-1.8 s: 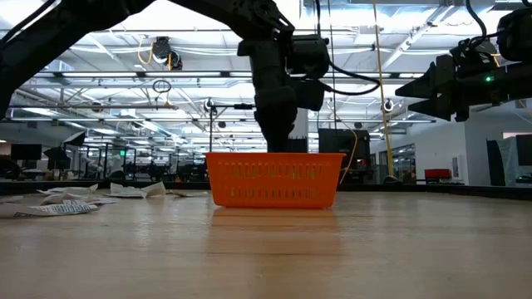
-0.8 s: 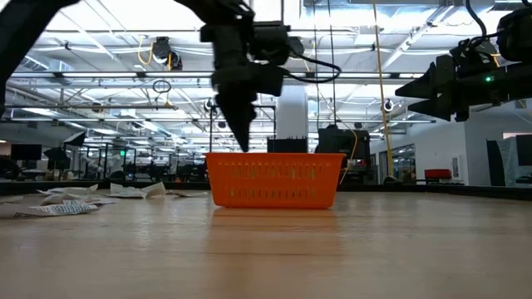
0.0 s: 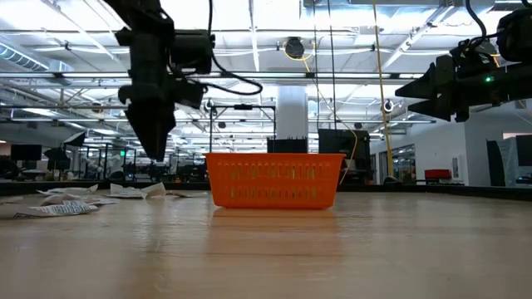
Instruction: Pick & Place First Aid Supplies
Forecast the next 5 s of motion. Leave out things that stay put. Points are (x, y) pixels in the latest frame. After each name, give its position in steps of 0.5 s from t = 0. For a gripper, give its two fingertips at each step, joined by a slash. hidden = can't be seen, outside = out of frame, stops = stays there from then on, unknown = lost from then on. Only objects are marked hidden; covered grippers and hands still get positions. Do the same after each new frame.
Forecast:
creased white bandage packet: (137, 191) (137, 191) (136, 189) (125, 160) (150, 140) (207, 123) (248, 136) hidden hidden hidden hidden
robot's left gripper: (163, 164)/(156, 162) (161, 197)/(158, 200) (164, 199)/(163, 199) (153, 174)/(153, 174) (164, 152)/(164, 152) (239, 130)/(239, 130) (284, 136)/(284, 136) (286, 160)/(286, 160) (282, 157)/(301, 149) (264, 154)/(295, 145) (175, 154)/(209, 149)

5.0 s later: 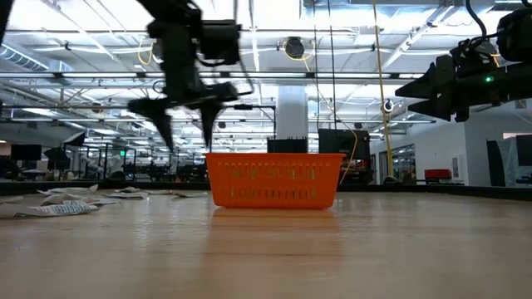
white bandage packet: (66, 199) (66, 199) (69, 191) (71, 184) (79, 170) (108, 146) (201, 136) (255, 145) hidden hidden hidden
robot's left gripper: (175, 154)/(209, 149) (98, 164)/(139, 162) (49, 194)/(88, 198) (66, 199)/(73, 200) (80, 175)/(81, 175) (99, 148)/(99, 148) (204, 140)/(204, 140) (255, 144)/(255, 144) (262, 161)/(262, 161) (262, 159)/(268, 156) (246, 147)/(276, 142)

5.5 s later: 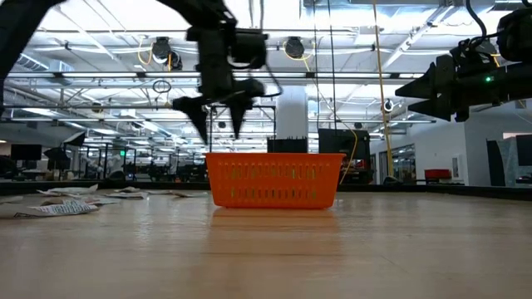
curled white bandage packet: (69, 191) (69, 191) (69, 191) (70, 192) (77, 192) (90, 175) (114, 145) (180, 135) (242, 133) (263, 136) hidden
robot's left gripper: (206, 146)/(235, 141) (112, 155)/(144, 159) (63, 172)/(96, 181) (67, 188)/(89, 197) (84, 196)/(91, 197) (98, 179)/(98, 179) (105, 147)/(105, 147) (190, 137)/(190, 137) (244, 130)/(244, 130) (278, 152)/(278, 152) (279, 163)/(280, 163)

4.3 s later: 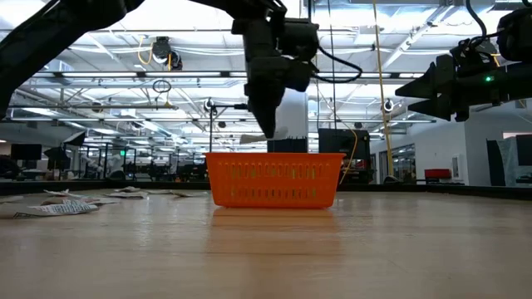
flat beige bandage packet: (4, 200) (4, 200) (4, 200) (4, 200) (4, 200) (4, 200) (4, 200) (4, 200) (10, 196) (41, 176) (72, 156)
robot's left gripper: (270, 139)/(270, 139) (280, 163)/(280, 163) (276, 156)/(280, 154) (259, 149)/(288, 140) (194, 128)/(228, 125) (86, 122)/(128, 122) (4, 150)/(51, 161) outside/(7, 204) outside/(17, 213) (27, 207)/(27, 207) (73, 159)/(73, 159)

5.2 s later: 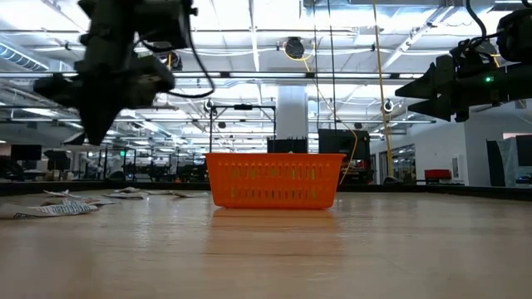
flat beige bandage packet: (85, 148) (167, 132) (214, 124) hidden hidden hidden hidden hidden hidden hidden hidden
robot's left gripper: (97, 148)/(97, 148) (173, 123)/(173, 123) (242, 122)/(242, 122) (259, 166)/(259, 166) (252, 159)/(254, 157) (224, 135)/(240, 133) (207, 136)/(224, 132) (130, 149)/(150, 143) (57, 158)/(69, 156) (38, 204)/(42, 216) (57, 217)/(60, 223)

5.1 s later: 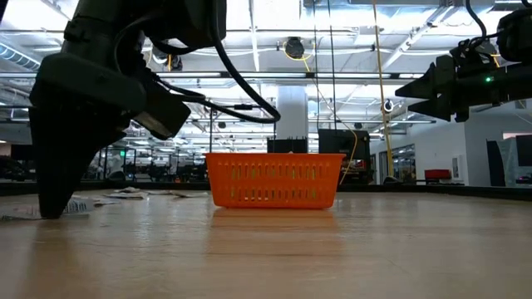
bandage packet with printed lettering: (46, 208) (56, 161) (97, 128) (169, 126) (216, 137) (252, 154) hidden hidden hidden hidden hidden
robot's left gripper: (57, 217)/(58, 222) (62, 171)/(62, 171) (95, 133)/(94, 133) (192, 122)/(192, 122) (243, 129)/(243, 129) (254, 160)/(254, 160) (256, 176)/(256, 176) (261, 157)/(268, 152) (239, 143)/(274, 136) (170, 142)/(203, 136) (94, 142)/(123, 138)

